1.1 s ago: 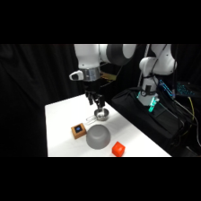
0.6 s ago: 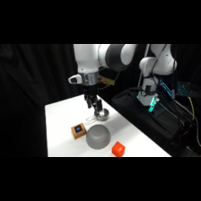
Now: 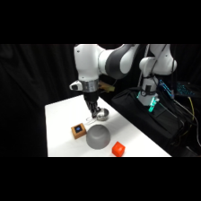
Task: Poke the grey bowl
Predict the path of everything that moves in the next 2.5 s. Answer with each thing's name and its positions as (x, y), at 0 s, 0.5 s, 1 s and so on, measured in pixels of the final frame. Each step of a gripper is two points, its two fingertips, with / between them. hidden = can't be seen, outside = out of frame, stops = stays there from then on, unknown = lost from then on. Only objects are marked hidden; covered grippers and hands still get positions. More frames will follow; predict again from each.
black robot gripper: (93, 117)/(94, 118) (97, 124)/(97, 125) (96, 130)/(97, 131) (96, 132)/(97, 133) (95, 128)/(96, 129) (92, 116)/(96, 121)

